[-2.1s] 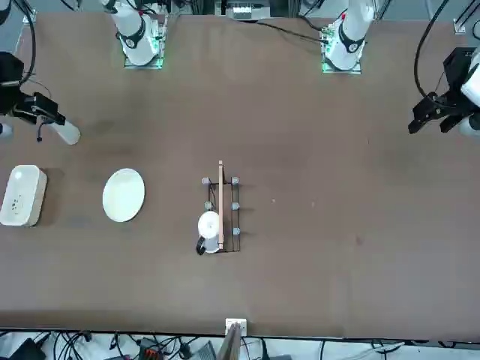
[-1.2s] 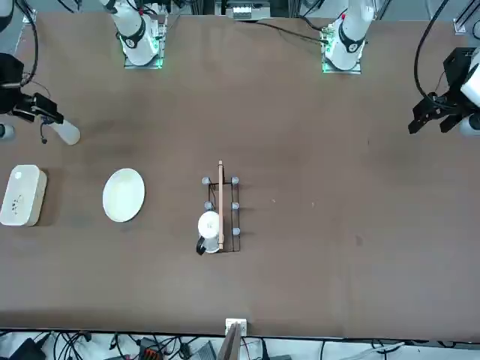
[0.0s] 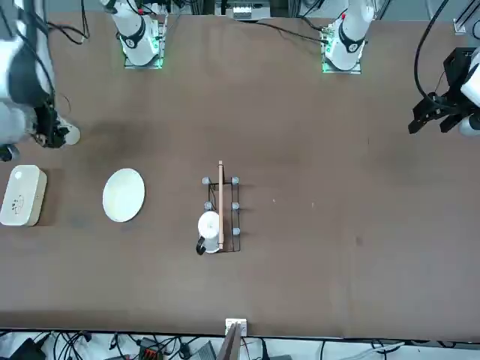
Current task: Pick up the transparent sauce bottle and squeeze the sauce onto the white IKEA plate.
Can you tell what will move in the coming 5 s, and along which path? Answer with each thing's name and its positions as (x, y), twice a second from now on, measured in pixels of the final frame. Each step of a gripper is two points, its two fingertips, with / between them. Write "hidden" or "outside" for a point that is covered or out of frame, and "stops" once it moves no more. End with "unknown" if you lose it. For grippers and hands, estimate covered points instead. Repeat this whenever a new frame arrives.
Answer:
transparent sauce bottle with blue cap: (61, 128) hidden hidden (61, 126) (61, 126) (61, 126) (61, 126) (60, 125) (58, 125) (62, 129) (80, 147)
left gripper: (63, 140)/(66, 129) (61, 142)/(72, 128) (55, 138)/(70, 123) (53, 136)/(68, 118) (54, 137)/(69, 117) (51, 133)/(65, 114) (51, 131)/(63, 114) (51, 129)/(61, 115) (49, 128)/(59, 114) (52, 133)/(61, 119) (71, 153)/(77, 138)

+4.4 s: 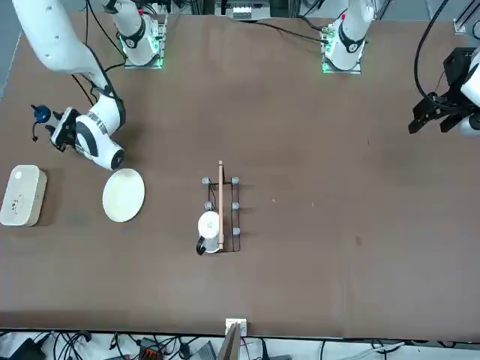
transparent sauce bottle with blue cap: (57, 124) (75, 142) (94, 160) (114, 172) (137, 177) (152, 183) (154, 187) (151, 188) (149, 193) (137, 193) (128, 186)
left gripper: (47, 128)/(57, 114) (66, 148)/(73, 133) (85, 168)/(89, 152) (107, 181)/(109, 165) (133, 186)/(132, 170) (150, 192)/(148, 176) (154, 196)/(151, 179) (152, 197)/(149, 182) (149, 202)/(148, 186) (137, 203)/(135, 187) (128, 195)/(125, 178)

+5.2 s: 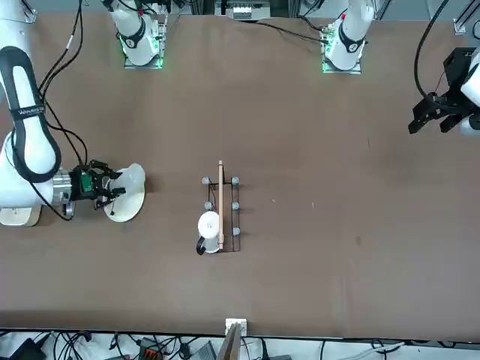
transparent sauce bottle with blue cap: (125, 181) (126, 173) (133, 170) (141, 173) (143, 181) (138, 188) (143, 182) (143, 179) (142, 178) (129, 179) (117, 174)
left gripper: (125, 191)/(121, 174) (125, 183)/(121, 166) (133, 180)/(129, 164) (141, 183)/(137, 166) (142, 191)/(139, 175) (137, 199)/(135, 182) (142, 192)/(139, 175) (143, 188)/(140, 173) (141, 187)/(138, 173) (127, 188)/(126, 173) (115, 183)/(115, 167)

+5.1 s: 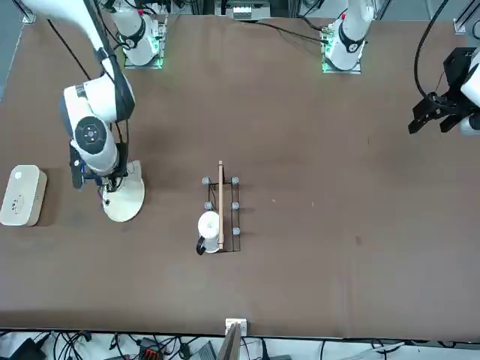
transparent sauce bottle with blue cap: (115, 173) (89, 157) (65, 143) (53, 129) (51, 121) (55, 122) (57, 124) stops
left gripper: (113, 182)/(113, 165) (84, 165)/(87, 150) (58, 150)/(63, 135) (45, 135)/(52, 120) (42, 126)/(51, 112) (47, 126)/(55, 112) (49, 127)/(58, 113) (48, 129)/(59, 113) (47, 130)/(59, 108) stops

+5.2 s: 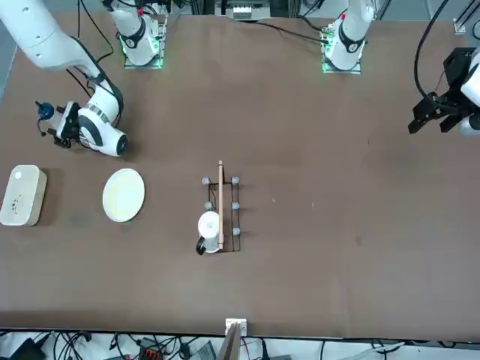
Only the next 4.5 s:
left gripper: (47, 130)/(59, 108) (52, 129)/(62, 106) (59, 136)/(69, 114) (67, 149)/(77, 127) (71, 165)/(81, 143) (73, 183)/(82, 162) (69, 179)/(77, 162) (62, 153)/(68, 143) (67, 139)/(67, 130) (76, 139)/(70, 128)

